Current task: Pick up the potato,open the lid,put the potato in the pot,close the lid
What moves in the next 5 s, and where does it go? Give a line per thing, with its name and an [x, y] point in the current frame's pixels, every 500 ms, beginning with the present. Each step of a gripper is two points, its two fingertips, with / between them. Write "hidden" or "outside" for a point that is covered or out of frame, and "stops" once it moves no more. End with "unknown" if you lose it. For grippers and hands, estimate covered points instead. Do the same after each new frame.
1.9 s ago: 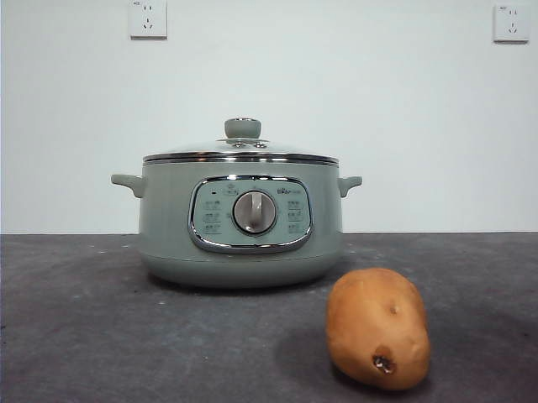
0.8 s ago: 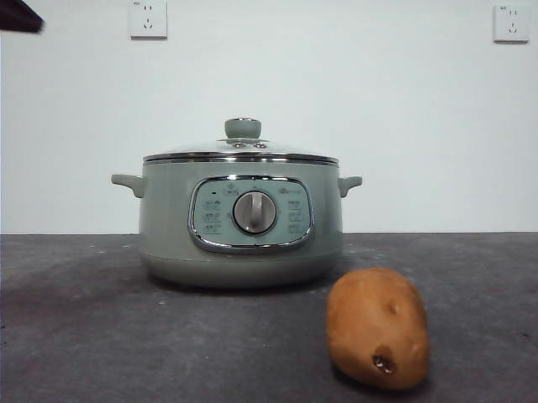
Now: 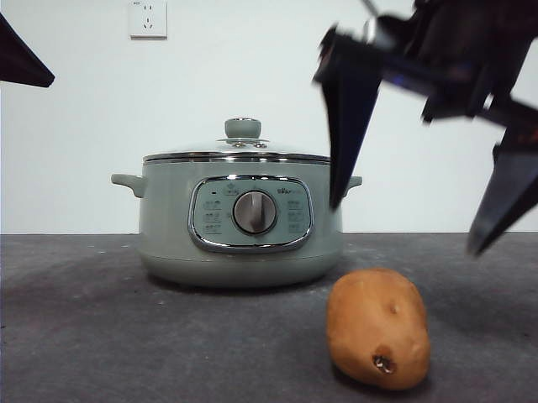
orange-brown potato: [378, 328] [378, 328] [389, 296] [442, 101] hidden hidden hidden hidden hidden [305, 60] [249, 166]
glass pot lid with green knob: [241, 149] [241, 149] [241, 149] [241, 149] [241, 149] [241, 149] [241, 149] [239, 148] [230, 144] [99, 49] [46, 40]
left gripper: [49, 86]/[55, 78] [46, 105]/[53, 97] [41, 100]/[47, 93] [99, 59]/[117, 43] [181, 71]/[230, 45] [216, 118]/[269, 101] [222, 135]/[276, 123] [223, 136]/[258, 136] [218, 131]/[249, 130] [88, 28]/[120, 30] [31, 17]/[65, 19]
right gripper: [333, 209]/[473, 254] [296, 314]/[445, 338] [322, 300]/[439, 306] outside outside outside outside outside outside [271, 65]/[331, 79] [224, 170]/[267, 176]

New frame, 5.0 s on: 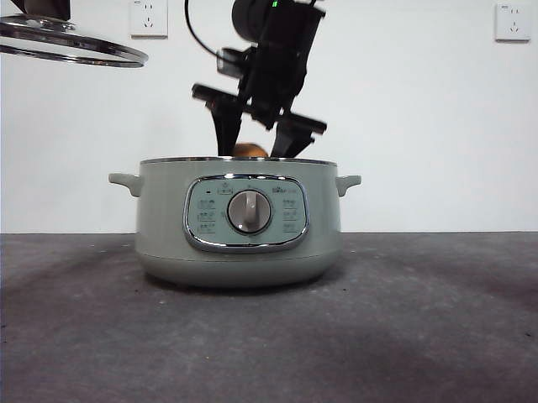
glass pot lid with green knob: [45, 40] [61, 36] [100, 41] [204, 75] [228, 125] [236, 145] [240, 149] stops
left gripper: [30, 17]/[65, 19] [48, 14]/[83, 15] [85, 16]/[121, 17] [183, 45]/[222, 44] [214, 104]/[250, 104] [222, 133]/[257, 133] [224, 138]/[259, 138] outside outside outside outside
right gripper: [224, 168]/[267, 174] [222, 179]/[277, 185] [237, 72]/[313, 83] outside outside outside outside outside outside outside outside

